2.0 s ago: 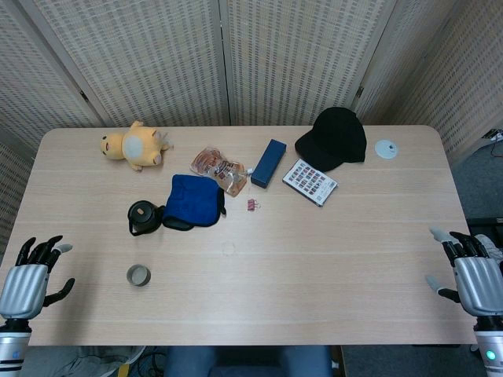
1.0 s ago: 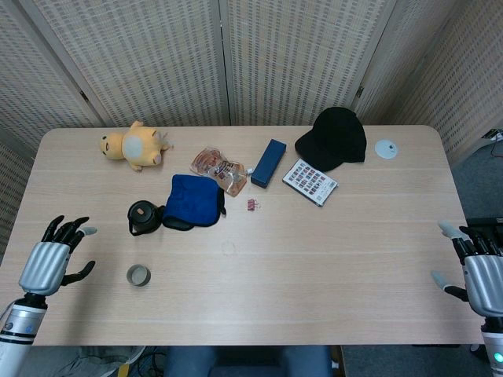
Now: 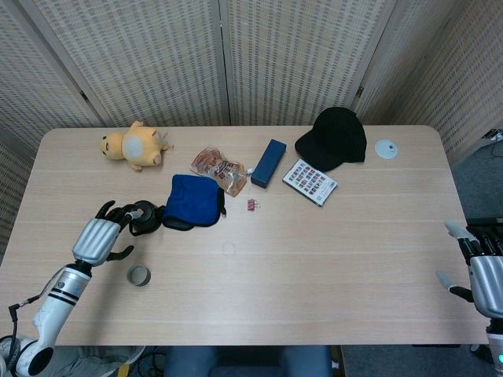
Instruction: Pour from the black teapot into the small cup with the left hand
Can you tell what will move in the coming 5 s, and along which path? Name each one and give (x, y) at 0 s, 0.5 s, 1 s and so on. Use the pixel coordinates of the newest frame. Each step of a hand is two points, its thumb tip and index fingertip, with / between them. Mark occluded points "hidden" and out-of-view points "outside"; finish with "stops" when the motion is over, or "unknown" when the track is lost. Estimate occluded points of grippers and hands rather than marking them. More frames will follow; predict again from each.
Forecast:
black teapot: (145, 218) (145, 218) (145, 218) (144, 216) (144, 212) (144, 211) (144, 211) (143, 209) (140, 205) stops
left robot hand: (132, 247)/(141, 212) (138, 244)/(145, 203) (142, 241)/(150, 201) (139, 235)/(147, 195) (134, 230)/(141, 192) (134, 234)/(141, 201) (138, 235)/(145, 204) (135, 228)/(141, 197) (125, 219)/(129, 187) (122, 218)/(127, 190) (128, 224)/(133, 202)
right robot hand: (439, 273)/(446, 223) (439, 271)/(446, 221) (440, 269)/(449, 221) (442, 269)/(451, 221) (443, 269)/(452, 220) (442, 270)/(451, 220) (445, 271)/(455, 222) stops

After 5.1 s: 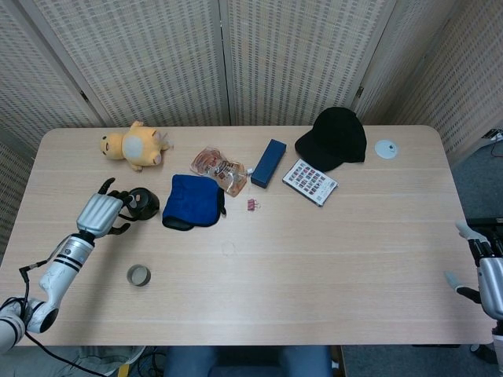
black teapot: (140, 204) (140, 204) (140, 204) (140, 204) (140, 205) (140, 206) (139, 207) (138, 208) (137, 210) (137, 212) (134, 218)
left robot hand: (129, 225)/(134, 203) (127, 225)/(131, 206) (129, 227)/(133, 210) (131, 230)/(135, 213) (132, 232)/(134, 216) (132, 235)/(132, 221) (131, 238)/(130, 226) (131, 239)/(129, 229) (138, 237)/(127, 229) (149, 233)/(126, 226) (152, 228)/(126, 223)
right robot hand: (447, 273)/(457, 223) (447, 274)/(458, 224) (449, 274)/(459, 225) (451, 275)/(462, 225) (452, 276)/(464, 226) (453, 277)/(465, 226) (454, 277)/(466, 226) (454, 276)/(467, 226) (454, 276)/(468, 225) (454, 275)/(468, 224) (457, 275)/(472, 225)

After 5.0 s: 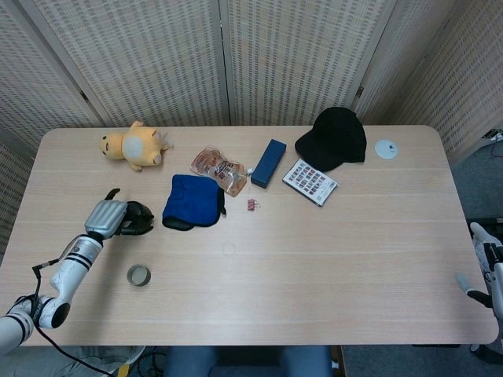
black teapot: (134, 218) (133, 222) (126, 216) (124, 213) (122, 218) (118, 233) (117, 249) (110, 258) stops
left robot hand: (152, 228)/(126, 223) (146, 218)/(125, 217) (138, 200)/(118, 209) (131, 198)/(116, 207) (126, 199)/(111, 210) (124, 215)/(108, 225) (125, 236)/(108, 243) (121, 249)/(103, 252) (122, 256)/(103, 258) (127, 257)/(109, 261) (132, 261)/(113, 265)
right robot hand: (457, 275)/(472, 225) (460, 276)/(475, 225) (459, 276)/(475, 225) (458, 275)/(474, 225) (452, 274)/(466, 224) (446, 273)/(456, 223) (442, 272)/(452, 223) (445, 265)/(457, 214) (448, 259)/(462, 207) (451, 261)/(464, 209) (452, 262)/(466, 210)

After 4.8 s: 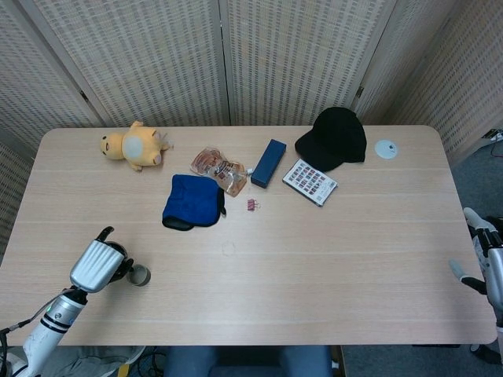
black teapot: (108, 260) (108, 258) (108, 255) (109, 254) (109, 254) (108, 254) (107, 254) (107, 252) (113, 243) (127, 239) (133, 237)
left robot hand: (131, 260)/(112, 264) (134, 264)/(115, 266) (135, 265)/(116, 268) (136, 265)/(117, 268) (135, 265)/(117, 268) (135, 265)/(116, 268) (133, 264)/(115, 266) (130, 256)/(111, 258) (127, 238)/(111, 245) (131, 223)/(116, 235) (136, 217)/(118, 229)

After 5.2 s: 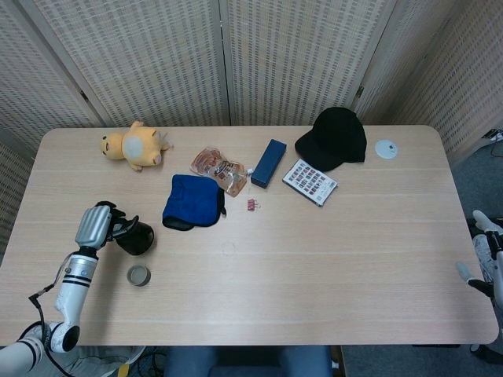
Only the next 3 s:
left robot hand: (138, 217)/(118, 228) (139, 221)/(120, 229) (142, 224)/(122, 230) (141, 227)/(125, 226) (134, 229)/(125, 216) (124, 231)/(119, 210) (103, 243)/(92, 224)
right robot hand: (458, 264)/(475, 212) (459, 264)/(476, 212) (461, 264)/(477, 213) (462, 265)/(479, 214) (461, 265)/(476, 214) (455, 265)/(467, 214) (435, 271)/(439, 221)

